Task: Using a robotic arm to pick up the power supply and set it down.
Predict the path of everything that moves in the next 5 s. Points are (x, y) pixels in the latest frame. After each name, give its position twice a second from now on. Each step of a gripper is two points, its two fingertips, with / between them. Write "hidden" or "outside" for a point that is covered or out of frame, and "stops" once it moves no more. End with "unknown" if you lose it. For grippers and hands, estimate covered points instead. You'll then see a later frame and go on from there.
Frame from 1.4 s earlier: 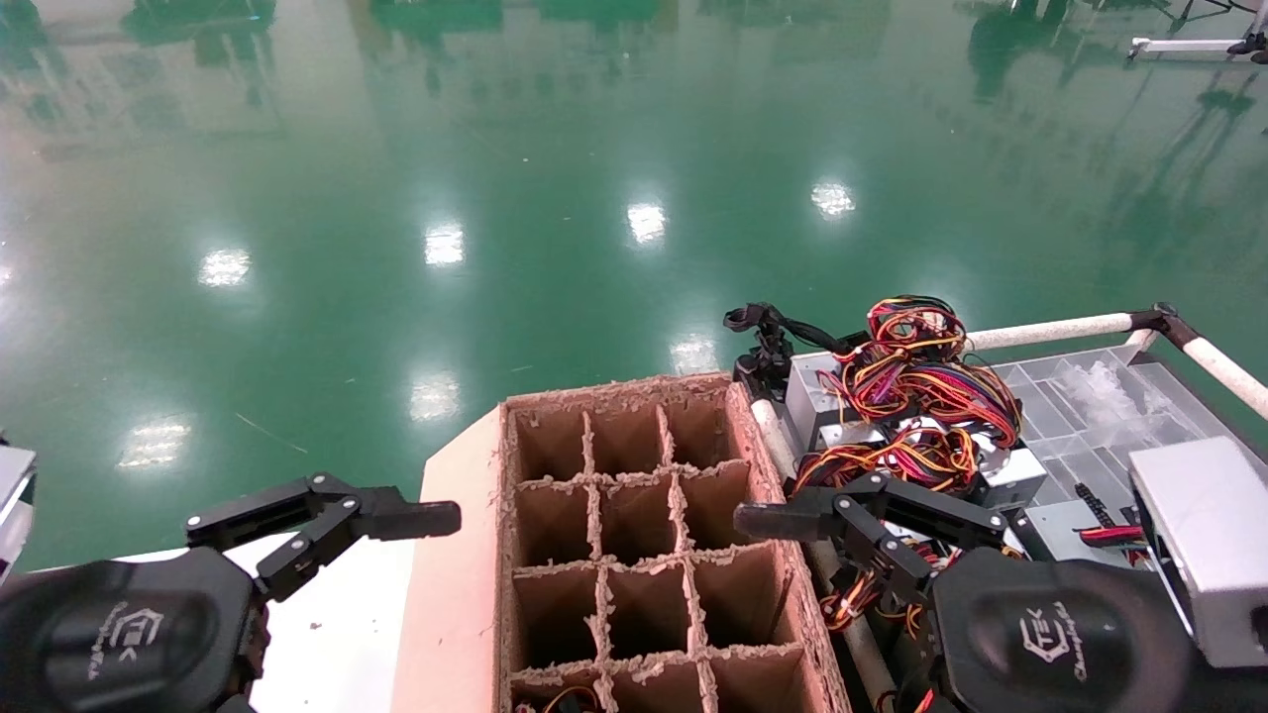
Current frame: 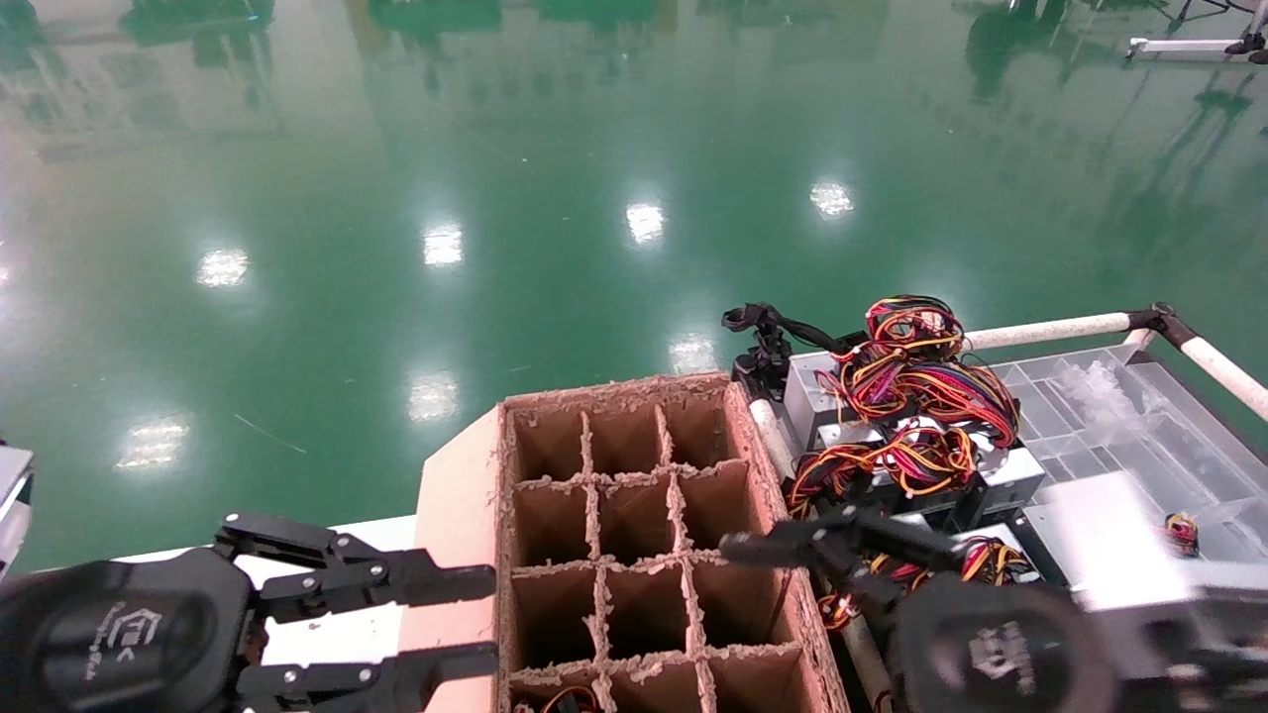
gray power supply with colored cables: (563, 705) (563, 705) (563, 705) (563, 705) (565, 705) (571, 705) (615, 651) (681, 561) (748, 472) (910, 480) (1136, 555)
robot's left gripper: (485, 664)/(487, 571) (492, 627)/(492, 602) (493, 620)/(493, 609) (492, 631)/(492, 599) (482, 675)/(485, 564) outside/(467, 530) outside/(457, 518) stops
robot's right gripper: outside/(721, 593) outside/(614, 672) outside/(566, 692) outside/(565, 709) outside outside outside (609, 610)/(610, 602) (719, 414)/(720, 407) (1016, 297)/(1017, 290) outside

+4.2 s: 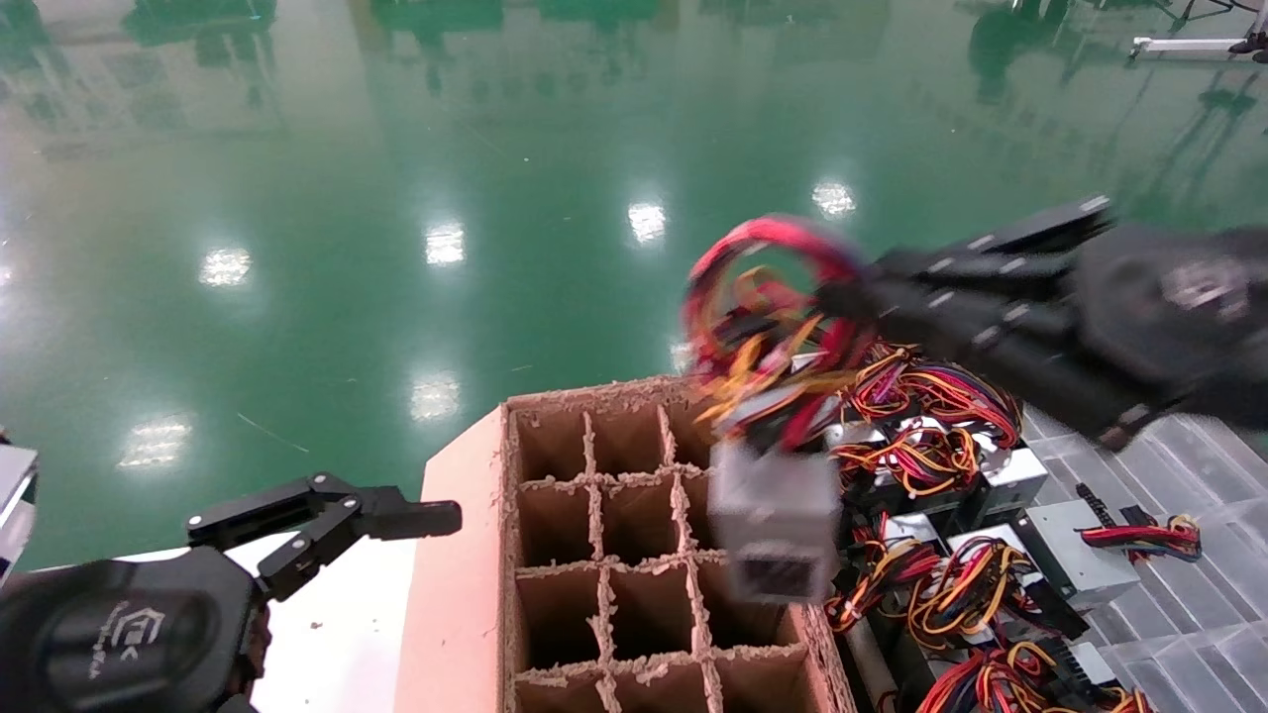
gray power supply with colored cables: (775, 436) (1001, 510) (1226, 584) (1198, 613) (1154, 628) (1176, 658) (1185, 660) (1179, 664) (1173, 668) stops
robot's right gripper: (824, 339)/(825, 332) (1145, 316)/(1147, 310) outside outside (1222, 599)/(1222, 593) (1253, 650)/(1253, 644) outside outside outside outside (1166, 684)/(1174, 603)

